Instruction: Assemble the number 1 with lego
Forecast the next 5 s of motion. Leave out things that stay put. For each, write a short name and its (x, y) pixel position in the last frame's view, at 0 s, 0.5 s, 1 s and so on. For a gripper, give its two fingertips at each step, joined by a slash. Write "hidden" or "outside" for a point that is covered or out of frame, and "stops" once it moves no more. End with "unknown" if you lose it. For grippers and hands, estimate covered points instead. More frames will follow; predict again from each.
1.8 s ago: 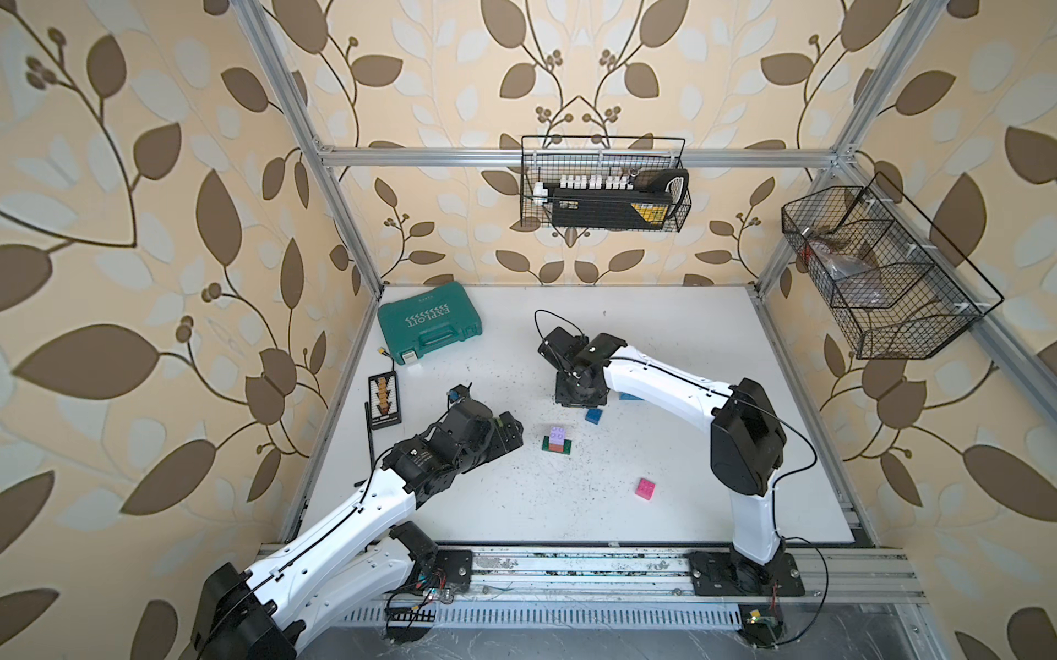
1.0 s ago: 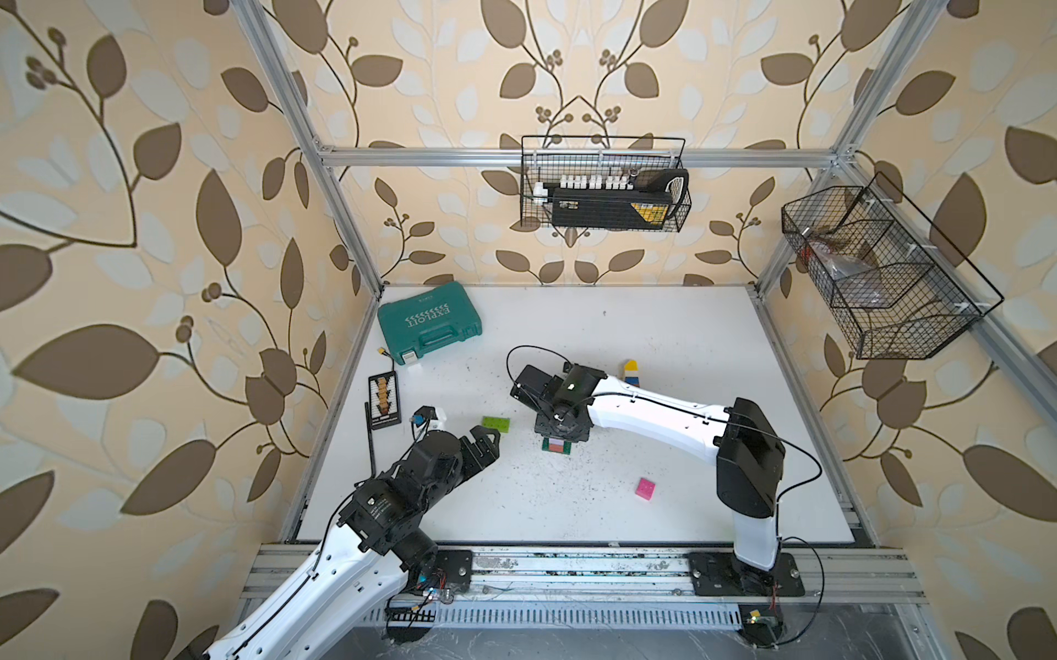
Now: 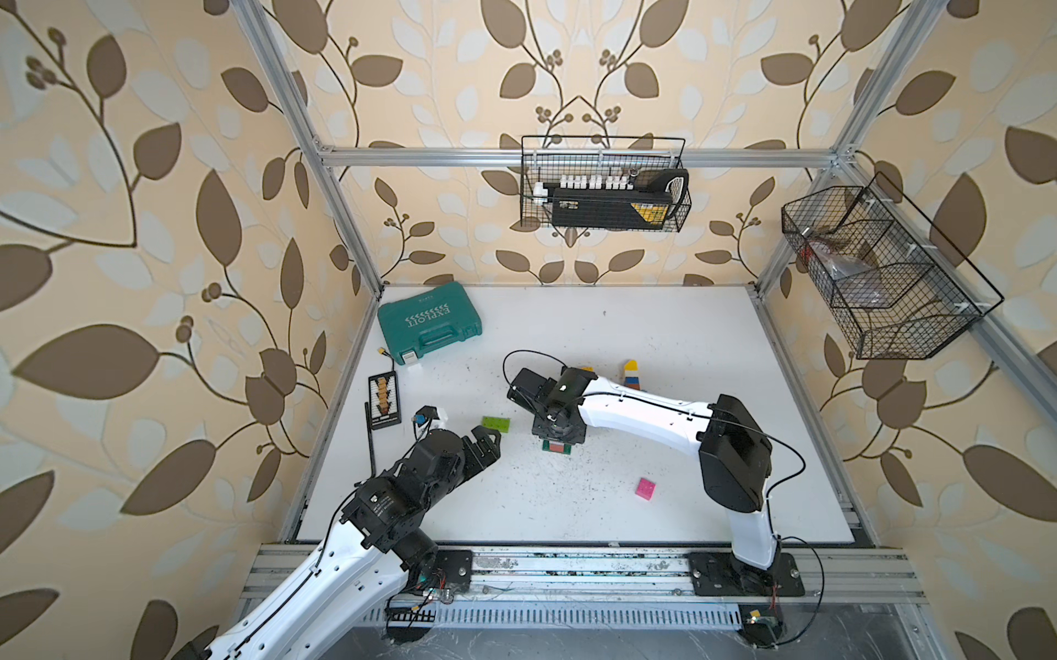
left gripper: (477, 429)/(497, 452) (504, 431)/(518, 457) (530, 433)/(538, 463) (557, 430)/(559, 462) (570, 431)/(558, 447) (570, 438)/(543, 439) (571, 436)/(543, 436) (572, 440)/(545, 440) (574, 443)/(546, 443) (574, 453)/(544, 452) (572, 466)/(543, 465)
right gripper: (545, 436)/(566, 441) (570, 426)/(588, 421) (595, 416)/(610, 402) (616, 405)/(629, 383) (619, 395)/(632, 374) (619, 393)/(631, 371) (617, 394)/(629, 372) stops

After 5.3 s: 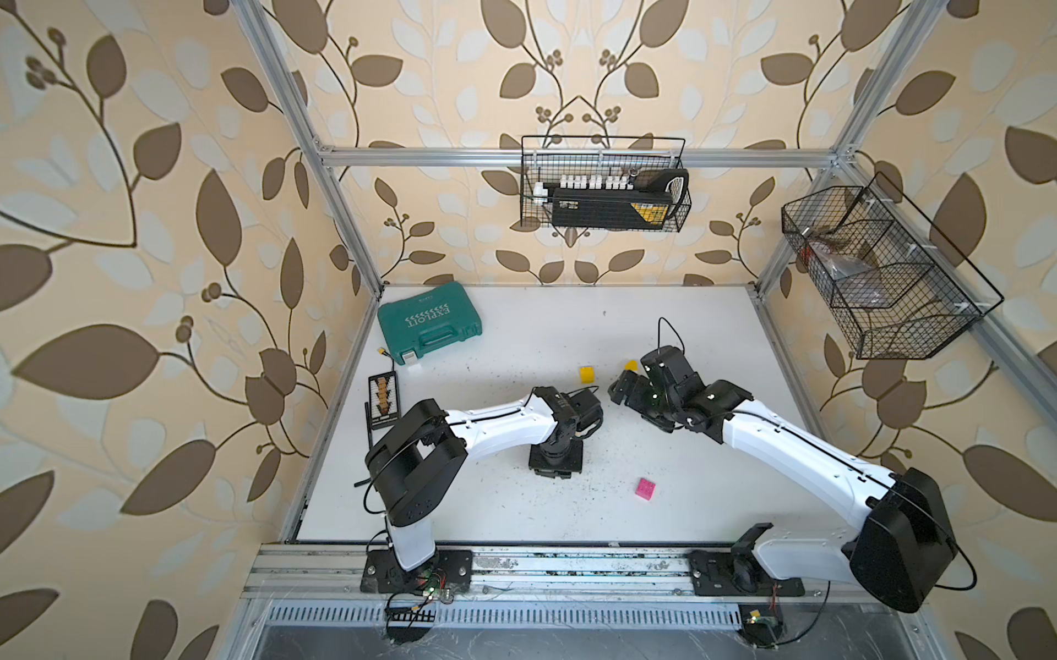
long lime green lego brick: hidden hidden (496, 424) (496, 424) (496, 424) (496, 424) (496, 424) (496, 424) (498, 424) (511, 425) (528, 431)
left gripper: (571, 474)/(542, 472) (566, 454)/(542, 452) (568, 439)/(545, 436) (571, 391)/(560, 408) (571, 379)/(571, 403) (558, 378)/(563, 403) (522, 384)/(525, 411) (515, 408)/(480, 424) (518, 421)/(472, 428) (530, 427)/(493, 428) (547, 433)/(510, 436)

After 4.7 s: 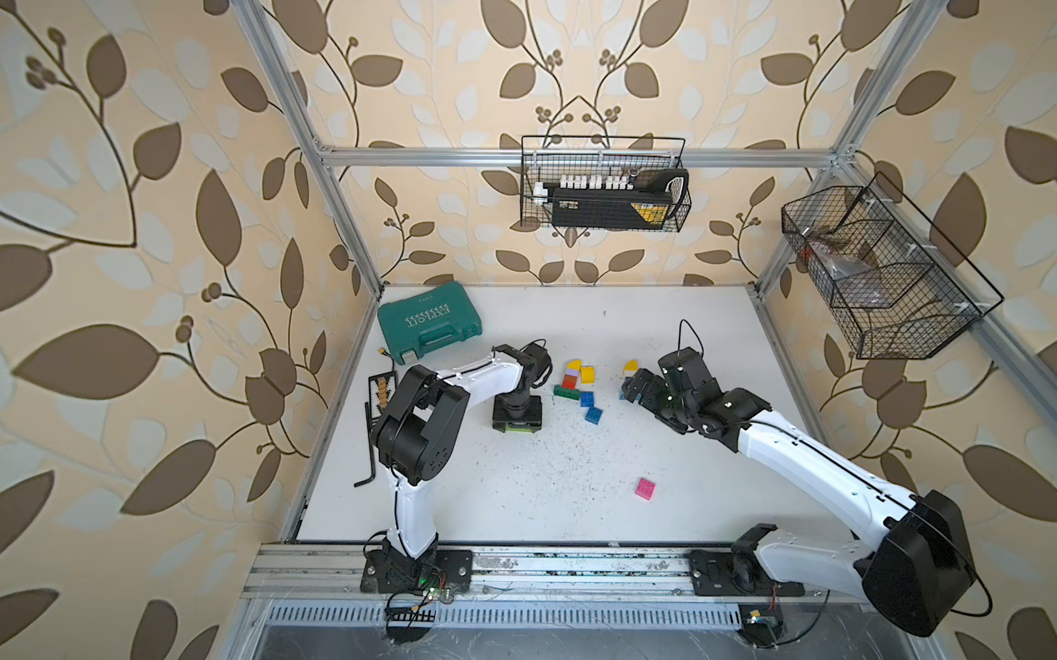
long lime green lego brick: (519, 426) (534, 435) (550, 444) hidden (557, 446) stops
pink lego brick: (644, 488) (644, 488) (644, 488) (644, 488) (644, 488) (644, 488) (644, 489) (644, 490) hidden hidden (560, 444)
left gripper: (535, 429)/(502, 429) (555, 436)/(515, 440) (575, 443)/(528, 451) (577, 452)/(522, 465) (551, 443)/(531, 469) (520, 439)/(531, 470) (499, 446)/(514, 475) (499, 446)/(514, 475) (498, 444)/(513, 474) stops
right gripper: (624, 396)/(637, 373) (625, 397)/(638, 375) (626, 399)/(639, 377) (623, 407)/(636, 386) (630, 430)/(643, 407) (633, 461)/(655, 452) (630, 486)/(661, 498) (629, 483)/(651, 492) (607, 472)/(631, 477) (574, 454)/(598, 458) (547, 440)/(571, 442)

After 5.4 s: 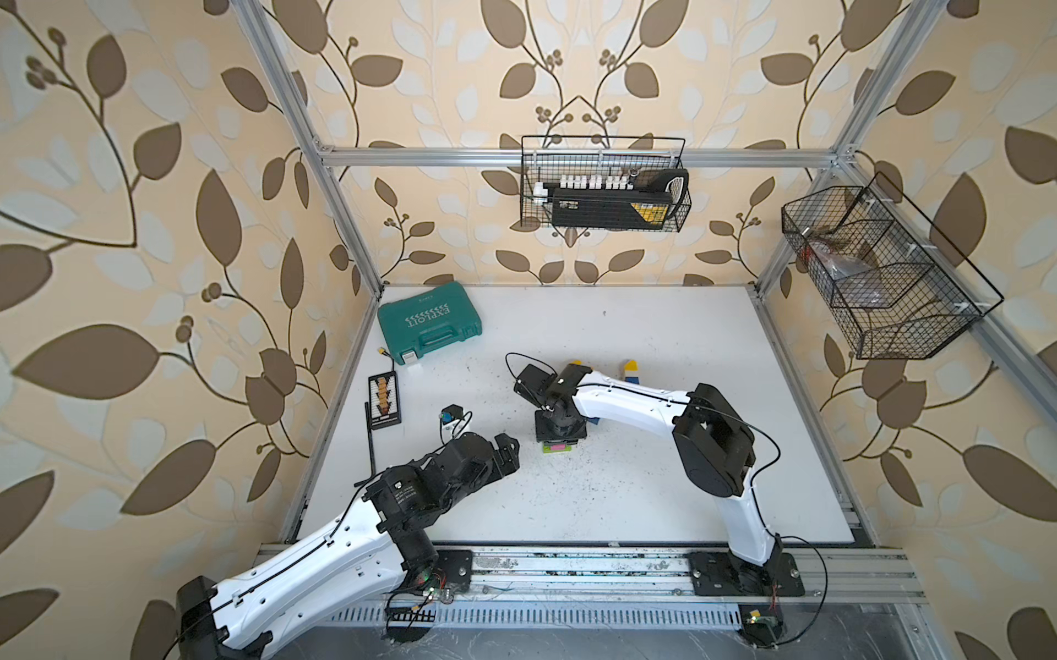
long lime green lego brick: (557, 444) (557, 444) (558, 443) (569, 443) (583, 444) stops
pink lego brick: (560, 442) (558, 441) (559, 441) (561, 441) hidden hidden (585, 441) stops
blue lego brick: (593, 414) (593, 414) (593, 414) (593, 414) hidden hidden (593, 414) (594, 415) (595, 416) hidden (585, 437)
right gripper: (547, 439)/(571, 441) (545, 437)/(570, 439) (546, 436)/(571, 439) (554, 441)/(585, 445) (566, 442)/(603, 446) (574, 428)/(605, 435) (582, 415)/(606, 425) (584, 413)/(606, 422) (581, 420)/(603, 428) (573, 433)/(596, 439) (573, 434)/(596, 439)

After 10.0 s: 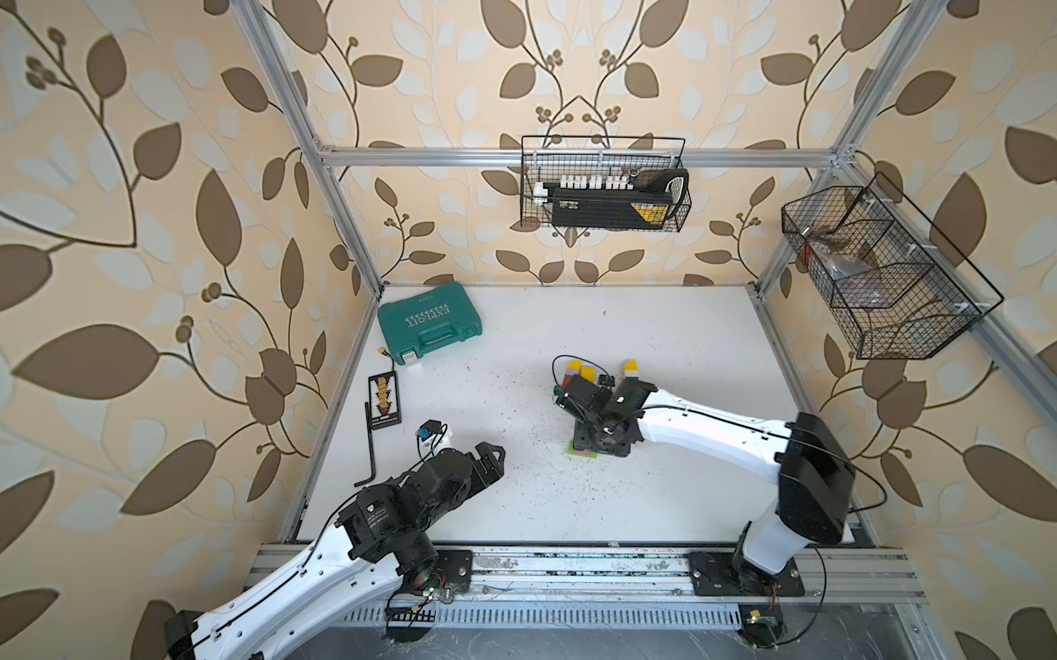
left gripper: (484, 444)/(500, 472) (538, 407)/(545, 431) (579, 387)/(551, 402) (596, 385)/(551, 394) (602, 389)/(562, 394) (604, 396)/(567, 398) (606, 403)/(571, 403) (609, 400)/(580, 400) stops
right gripper: (575, 446)/(609, 454) (616, 430)/(633, 415) (638, 415)/(650, 391) (645, 406)/(659, 383) stops

